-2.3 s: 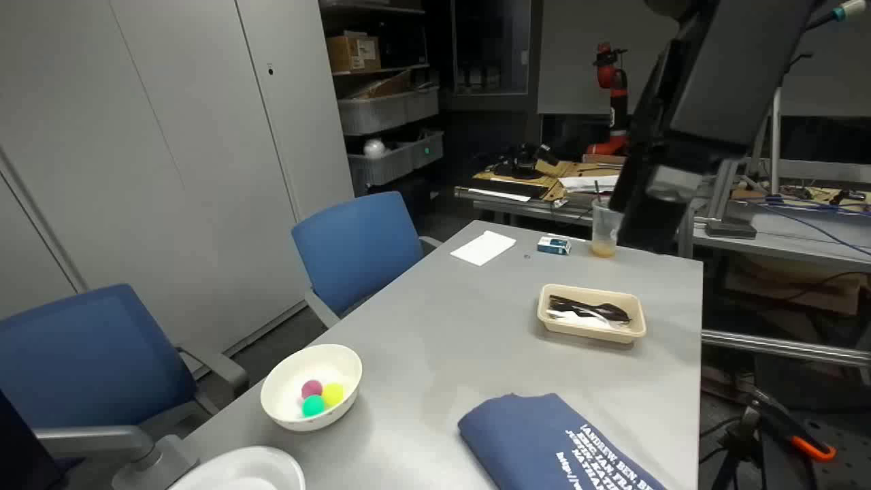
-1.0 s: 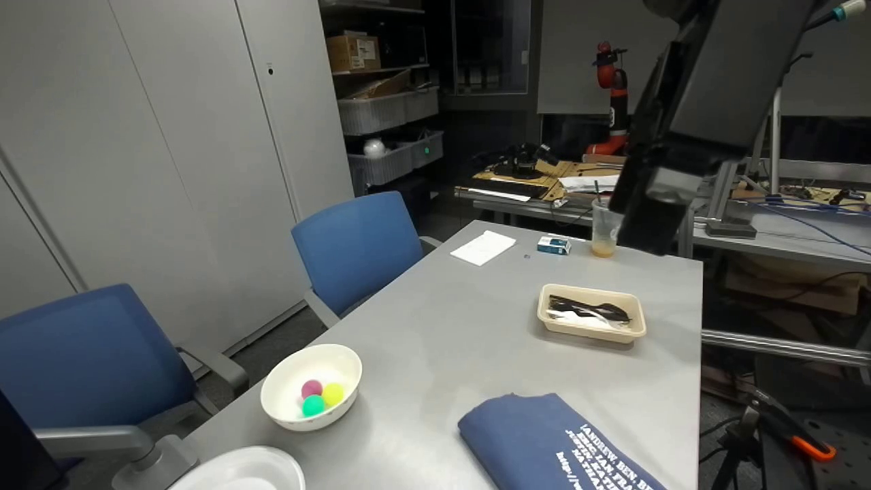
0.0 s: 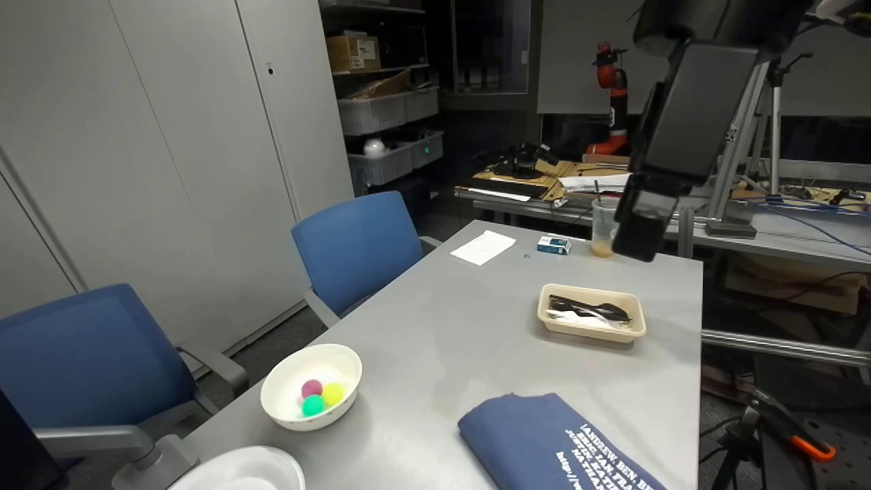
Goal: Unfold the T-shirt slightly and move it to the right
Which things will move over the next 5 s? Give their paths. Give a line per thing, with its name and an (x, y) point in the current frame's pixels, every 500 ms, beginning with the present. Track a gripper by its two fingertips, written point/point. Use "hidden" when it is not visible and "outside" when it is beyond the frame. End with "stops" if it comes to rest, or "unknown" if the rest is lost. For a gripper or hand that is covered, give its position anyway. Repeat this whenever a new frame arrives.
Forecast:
gripper: (627, 221)/(628, 250) (658, 267)/(641, 297) (658, 300)/(632, 331) (650, 307)/(621, 337) (633, 338)/(600, 364) (640, 381)/(606, 405) (642, 386)/(608, 410) (648, 402)/(614, 427) (641, 423)/(610, 448) (637, 440)/(607, 463) (628, 459)/(611, 471)

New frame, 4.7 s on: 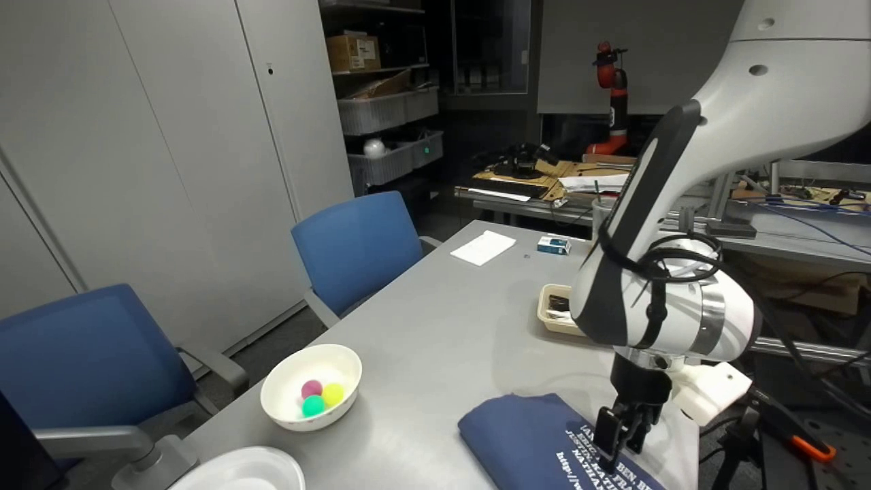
navy blue T-shirt: (555, 448) (555, 447) (547, 448) (532, 449) (523, 452) (523, 456) (523, 456) (523, 456) (523, 456) (515, 456) (496, 459)
gripper: (635, 449)/(609, 469) (618, 462)/(609, 469) (607, 459)/(603, 463) (584, 456)/(580, 463) (585, 440)/(578, 456) (609, 429)/(587, 464) (636, 450)/(608, 481) (635, 482)/outside outside (599, 478)/(598, 480) (522, 486)/(521, 489)

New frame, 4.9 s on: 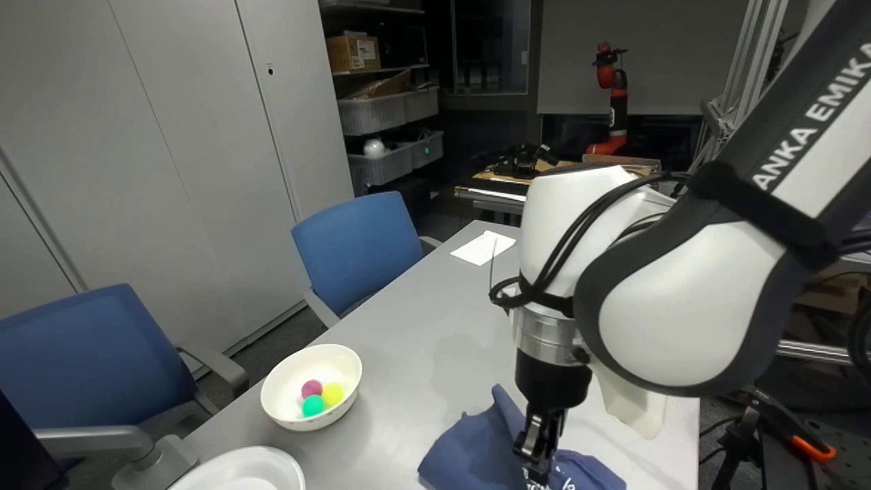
navy blue T-shirt: (506, 456) (468, 468) hidden hidden hidden hidden (482, 486) stops
gripper: (542, 473)/(541, 476) outside outside outside outside outside outside (517, 473)/outside (522, 461)/outside (524, 469)/outside (503, 473)/outside

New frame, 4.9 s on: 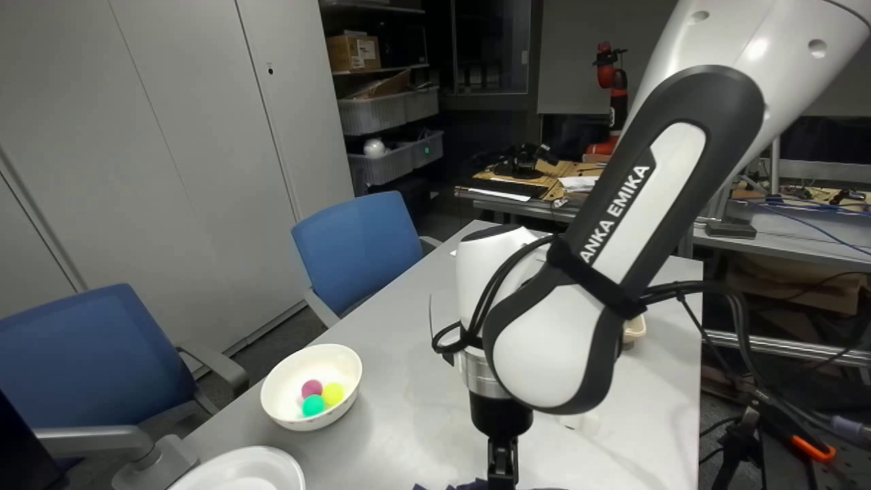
navy blue T-shirt: (482, 486) (482, 486) (482, 486) (482, 486) (482, 486) (482, 486) (482, 486) (474, 486) (443, 476) (437, 476) (436, 478)
gripper: (509, 473)/outside (491, 480)/outside (477, 480)/(477, 481) (476, 472)/(474, 487) (487, 472)/outside outside outside (442, 485)/(442, 489) (399, 460)/(399, 465) (388, 429)/(390, 451) (407, 452)/outside

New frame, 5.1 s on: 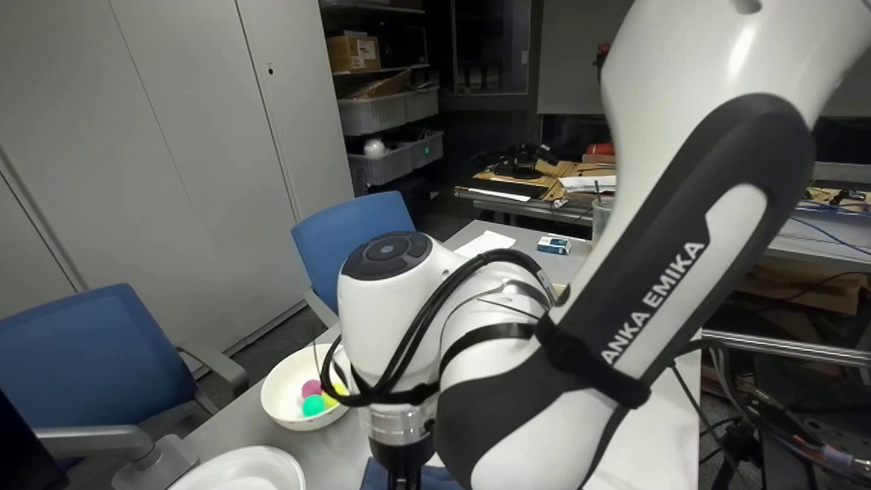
navy blue T-shirt: (435, 478) (435, 478) (435, 478) (439, 476) (497, 452) (526, 437) (540, 430) stops
gripper: (413, 458)/outside outside outside outside outside (607, 411)/(600, 459) (610, 399)/(599, 445) (611, 375)/(595, 422) (613, 350)/(597, 400) (635, 348)/(620, 406) (636, 347)/(621, 404)

